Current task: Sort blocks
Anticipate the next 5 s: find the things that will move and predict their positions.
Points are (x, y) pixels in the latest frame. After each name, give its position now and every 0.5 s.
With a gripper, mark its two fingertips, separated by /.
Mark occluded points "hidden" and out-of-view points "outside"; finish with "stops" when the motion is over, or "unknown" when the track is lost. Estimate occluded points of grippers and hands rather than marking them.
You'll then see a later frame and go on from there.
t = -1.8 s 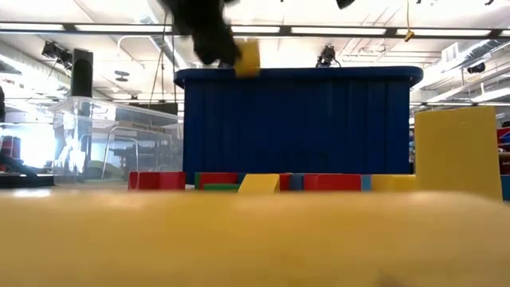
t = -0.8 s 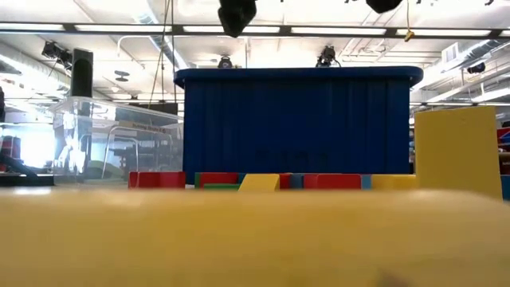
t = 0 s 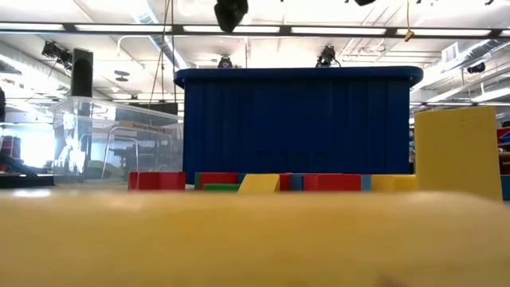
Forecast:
yellow cylinder block: hidden hidden hidden hidden hidden hidden hidden hidden hidden (297, 125) (300, 40)
flat green block: (224, 188) (224, 188) (224, 188) (224, 188) (224, 188) (224, 188) (223, 188) (222, 187) (213, 187) stops
robot's left gripper: outside (225, 34)/(229, 25) (226, 54)/(229, 45) (227, 52)/(230, 43) (248, 39)/(250, 23) (284, 98)/(277, 95) (298, 157)/(274, 170) (303, 179)/(277, 191) (290, 196)/(276, 202) (308, 127)/(301, 131) (302, 3)/outside
robot's right gripper: outside (278, 8)/(284, 7) (324, 57)/(329, 57) (343, 82)/(353, 83) (338, 23)/(345, 40) outside/(347, 19) outside/(355, 14) (361, 13)/(361, 33) (359, 11)/(359, 30) outside/(358, 6) outside

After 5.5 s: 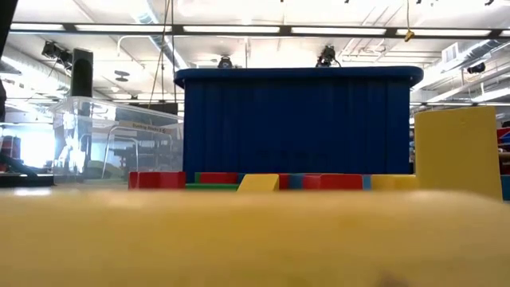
robot's left gripper: outside outside outside outside outside (220, 20)/(223, 9) (235, 27)/(238, 11) (243, 41)/(240, 23) (216, 96)/(201, 81) (221, 96)/(210, 86) (226, 93)/(219, 80)
robot's right gripper: outside outside outside outside outside (338, 53)/(343, 54) (351, 81)/(360, 80) (341, 35)/(345, 49) (352, 33)/(346, 56) (425, 56)/(399, 95) outside/(430, 186)

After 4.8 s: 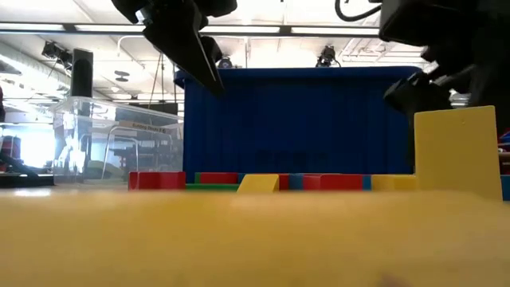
yellow rectangular block: (400, 186) (397, 186) (392, 183) (379, 77) (343, 30) hidden hidden hidden hidden hidden hidden
robot's left gripper: (222, 95)/(212, 84) (231, 90)/(226, 76) (231, 90)/(227, 77) (235, 88)/(232, 74) (240, 85)/(239, 72) (246, 80)/(246, 66) (247, 79)/(247, 66) (247, 79)/(248, 67) (247, 80)/(248, 68) (243, 80)/(243, 69) (244, 75)/(246, 63)
robot's right gripper: (468, 149)/(414, 162) (477, 202)/(412, 191) (442, 200)/(409, 193) (382, 31)/(372, 41) (348, 43)/(355, 46) (354, 84)/(362, 85) (343, 63)/(357, 71) (346, 13)/(339, 37) (330, 106)/(319, 108) (314, 161)/(307, 152) (313, 163)/(308, 155)

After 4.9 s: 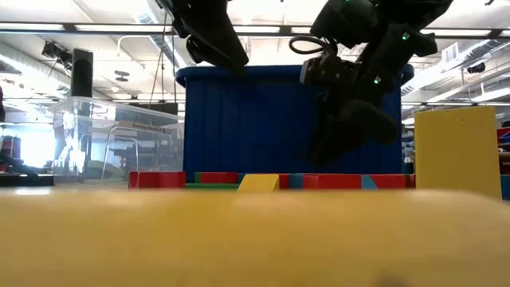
robot's left gripper: (244, 75)/(246, 63) (244, 75)/(246, 63) (300, 83)/(309, 75) (319, 124)/(333, 121) (317, 153)/(327, 155) (316, 171)/(326, 175) (319, 176)/(328, 178) (319, 171)/(327, 172) (323, 169)/(331, 170) (318, 160)/(324, 159) (312, 164)/(317, 165)
robot's right gripper: (311, 165)/(306, 157) (339, 154)/(333, 150) (360, 110)/(364, 119) (380, 92)/(391, 102) (373, 92)/(384, 101) (368, 95)/(379, 104) (364, 100)/(375, 109) (368, 99)/(378, 109) (365, 100)/(380, 114) stops

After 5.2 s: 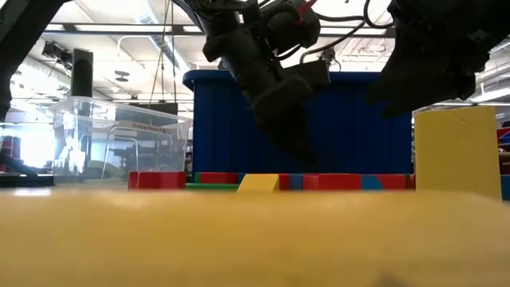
flat yellow block: hidden hidden hidden hidden (320, 45) hidden hidden hidden hidden (304, 14) hidden
robot's left gripper: (308, 166)/(314, 167) (306, 171)/(311, 173) (321, 169)/(328, 172) (323, 179)/(326, 180) (325, 105)/(328, 103) (272, 6)/outside outside outside outside (227, 21)/(227, 10) (232, 49)/(234, 39)
robot's right gripper: (367, 102)/(381, 115) (369, 101)/(382, 115) (367, 98)/(380, 113) (365, 96)/(376, 110) (391, 5)/(389, 38) outside outside outside outside (306, 12)/(309, 13) (349, 76)/(352, 76)

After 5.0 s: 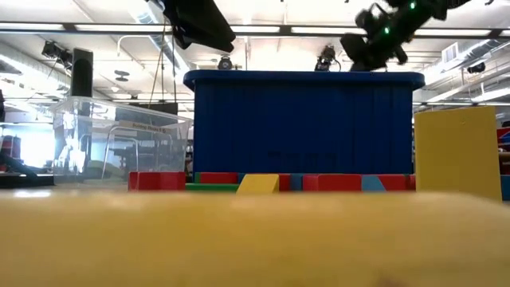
tall yellow wedge block: (457, 156) (457, 156) (457, 156) (457, 156) (457, 156) (457, 156) (453, 157) (430, 158) (416, 159) stops
robot's left gripper: (232, 49)/(234, 39) (236, 45)/(238, 34) (236, 43)/(235, 30) (235, 55)/(232, 41) (236, 48)/(234, 32) (236, 47)/(236, 31) (241, 43)/(241, 26) (250, 30)/(252, 10) stops
robot's right gripper: (349, 76)/(352, 76) (347, 88)/(355, 90) (332, 41)/(340, 51) outside/(346, 9) outside/(343, 28) (436, 61)/(360, 88) (508, 50)/(396, 84) (489, 144)/(392, 130) (424, 116)/(383, 107) (479, 84)/(394, 98) (466, 106)/(390, 114)

